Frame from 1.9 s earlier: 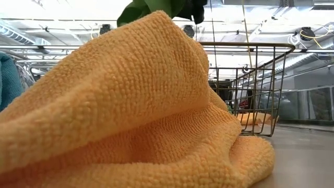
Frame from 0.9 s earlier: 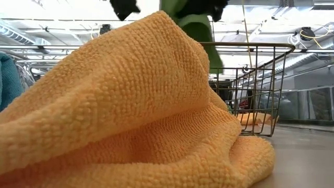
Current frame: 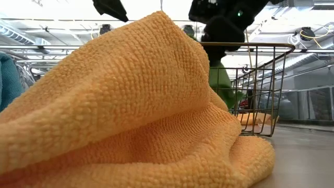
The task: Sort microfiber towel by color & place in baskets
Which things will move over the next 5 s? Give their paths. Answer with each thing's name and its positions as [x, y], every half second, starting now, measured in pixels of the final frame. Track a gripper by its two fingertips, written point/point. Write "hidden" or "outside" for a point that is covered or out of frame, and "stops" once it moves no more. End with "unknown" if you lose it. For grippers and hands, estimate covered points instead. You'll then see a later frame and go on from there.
green microfiber towel: [206, 86] [204, 91] [202, 95] [201, 97] [200, 100] stops
robot's left gripper: [126, 21]/[124, 15] [123, 27]/[120, 22] [122, 20]/[119, 14] [125, 17]/[122, 10] [125, 17]/[122, 10] [127, 14]/[123, 6] [132, 8]/outside [133, 4]/outside [140, 10]/outside outside outside
robot's right gripper: [190, 73]/[190, 73] [199, 71]/[198, 75] [212, 63]/[210, 71] [202, 71]/[202, 72] [203, 94]/[203, 95] [205, 63]/[205, 64] [220, 72]/[220, 72] [224, 71]/[225, 71] [234, 92]/[234, 92] [242, 110]/[248, 109] [245, 127]/[254, 124]

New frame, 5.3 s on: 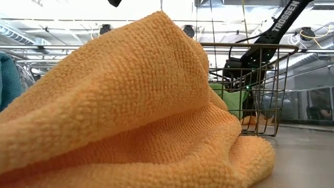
orange microfiber towel: [253, 121] [250, 120] [237, 90] [224, 59] [215, 25] [210, 16] [202, 9] [201, 4] [190, 1] [182, 3] [186, 1]
robot's left gripper: outside outside outside outside outside outside [182, 4]/outside outside outside outside outside
robot's right gripper: [246, 127]/[251, 126] [246, 125]/[247, 125] [233, 88]/[233, 88] [226, 36]/[226, 36] outside outside outside outside outside outside outside

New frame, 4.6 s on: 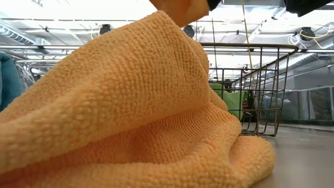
orange microfiber towel: [181, 3] [187, 0] [184, 0] [181, 0] [181, 0] [183, 2] [158, 2] [134, 6] [114, 21] [104, 18] [98, 16]
robot's left gripper: outside outside outside outside outside outside outside outside [113, 37]/[112, 37] [106, 16]/[105, 15] [103, 44]/[102, 43]

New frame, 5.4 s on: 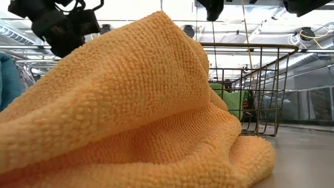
orange microfiber towel: [133, 115] [133, 115] [133, 115] [133, 115] [133, 115] [133, 115] [132, 118] [129, 125] [127, 137] [128, 143] [125, 128]
robot's left gripper: [95, 76]/[94, 75] [96, 79]/[93, 76] [92, 84]/[88, 79] [100, 67]/[95, 59] [107, 90]/[104, 90] [107, 61]/[105, 58] [100, 34]/[93, 26] [94, 30]/[86, 21] [96, 38]/[89, 30] [96, 43]/[88, 36] [96, 43]/[88, 36]
robot's right gripper: outside outside outside outside outside outside outside [179, 14]/[147, 36] [190, 143]/[158, 117] [191, 152]/[163, 126] [172, 136]/[171, 134]

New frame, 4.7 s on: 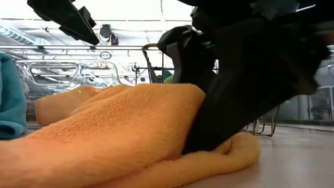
orange microfiber towel: [129, 142] [122, 119] [122, 54] [139, 16] [151, 9] [154, 10] [156, 11] [158, 15] [155, 14] [132, 7] [107, 9]
robot's left gripper: [96, 43]/[88, 36] [96, 42]/[88, 36] [104, 23]/[96, 14] outside outside outside outside outside outside outside outside
robot's right gripper: [185, 146]/[167, 130] [172, 128]/[170, 127] outside outside outside outside outside outside outside outside outside

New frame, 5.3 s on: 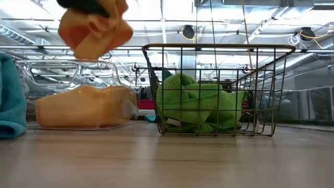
orange microfiber towel: [96, 27] [88, 62] [93, 85] [93, 85] [98, 88] [96, 94] stops
robot's left gripper: [108, 16]/[108, 16] [104, 55]/[104, 54] [109, 80]/[110, 79] [105, 79]/[108, 76] [105, 50]/[107, 40] [113, 77]/[113, 77] [106, 89]/[107, 90] [95, 53]/[94, 50] [52, 31]/[47, 25] [1, 50]/outside [1, 66]/outside

